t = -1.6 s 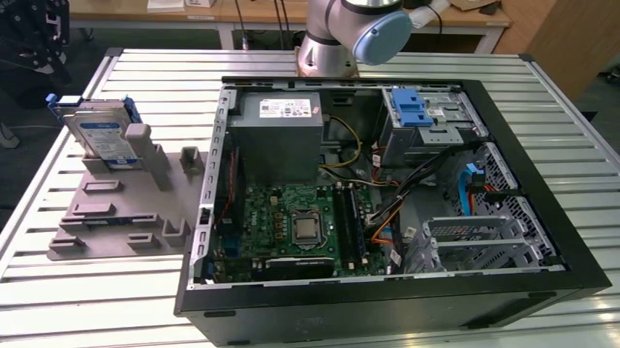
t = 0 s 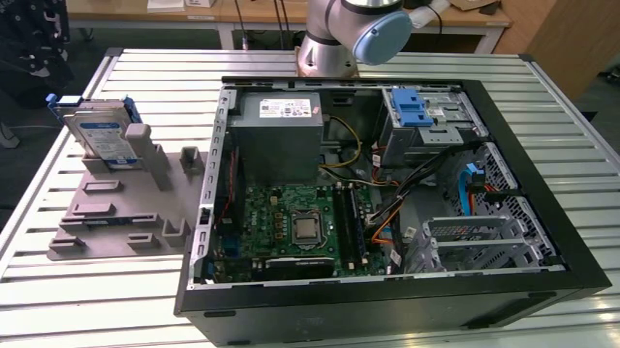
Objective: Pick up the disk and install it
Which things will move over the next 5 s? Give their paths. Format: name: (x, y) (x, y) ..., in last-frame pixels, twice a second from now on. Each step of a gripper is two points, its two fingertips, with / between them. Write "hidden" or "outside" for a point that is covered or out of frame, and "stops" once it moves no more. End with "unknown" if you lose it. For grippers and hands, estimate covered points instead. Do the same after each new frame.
gripper: (71, 84)/(65, 90) (75, 79)/(59, 95) (77, 75)/(55, 97) (77, 73)/(53, 98) (76, 73)/(53, 98) (76, 74)/(53, 98) (77, 75)/(54, 99) stops

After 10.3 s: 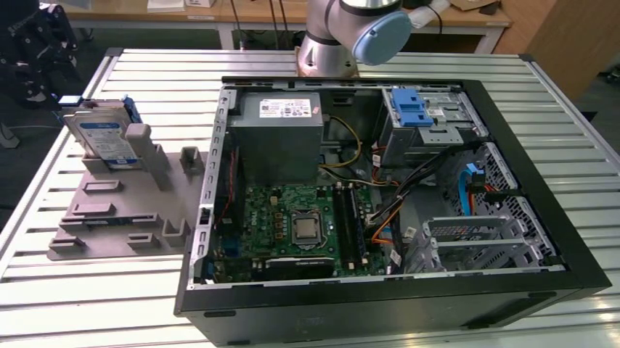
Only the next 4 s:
gripper: (80, 89)/(59, 113) (80, 91)/(60, 115) (81, 93)/(62, 118) (81, 94)/(62, 119) (81, 96)/(63, 120) (82, 98)/(65, 122) (83, 99)/(66, 123) stops

